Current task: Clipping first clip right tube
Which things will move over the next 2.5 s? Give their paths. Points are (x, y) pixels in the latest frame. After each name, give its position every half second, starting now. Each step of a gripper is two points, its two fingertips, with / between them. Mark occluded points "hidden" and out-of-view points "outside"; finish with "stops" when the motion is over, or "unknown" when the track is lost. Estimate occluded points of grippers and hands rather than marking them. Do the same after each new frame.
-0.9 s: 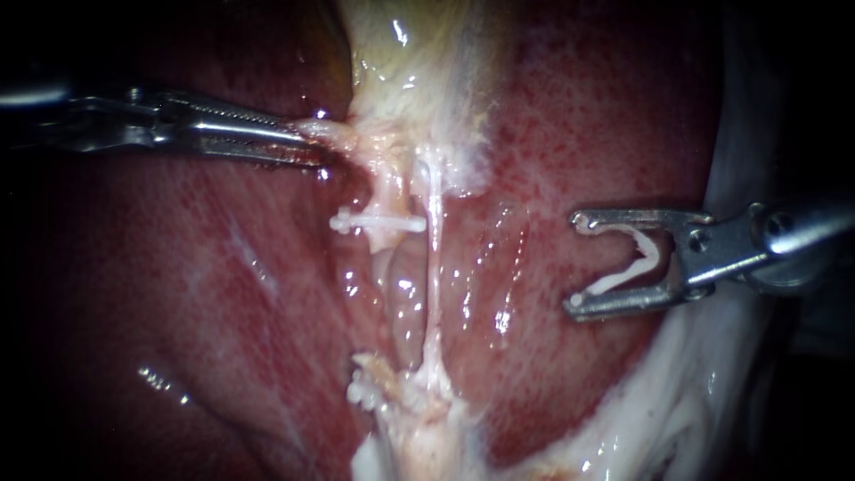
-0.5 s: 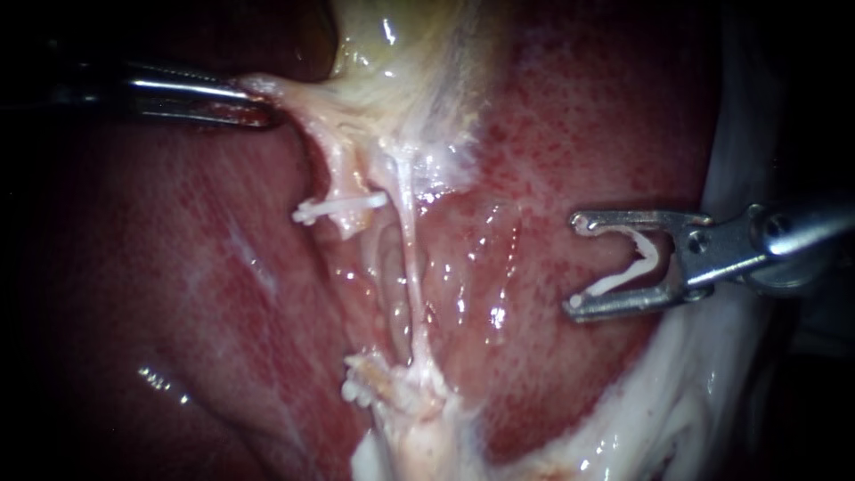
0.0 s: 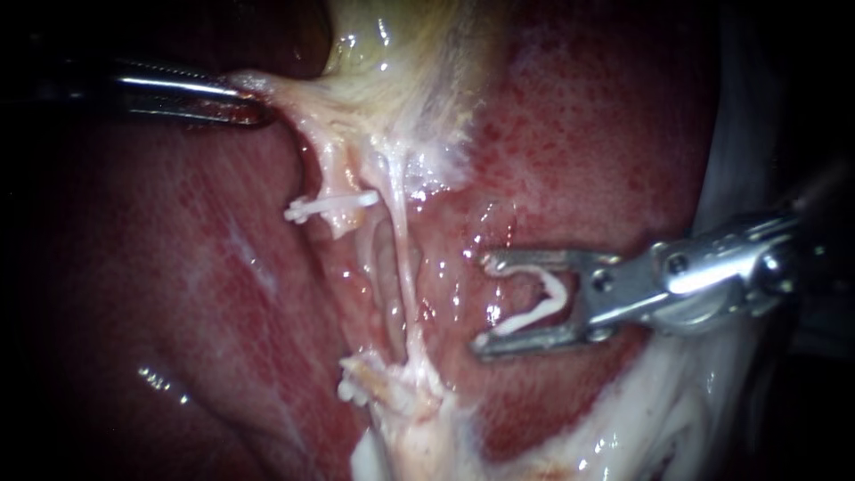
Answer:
white surgical clip: (532, 299) (466, 318) (426, 333) (419, 343) (414, 339) (409, 334)
right gripper: (482, 262)/(473, 349) (429, 285)/(415, 364) (382, 309)/(376, 381) (365, 327)/(370, 394) (359, 331)/(363, 377) (355, 331)/(357, 357)

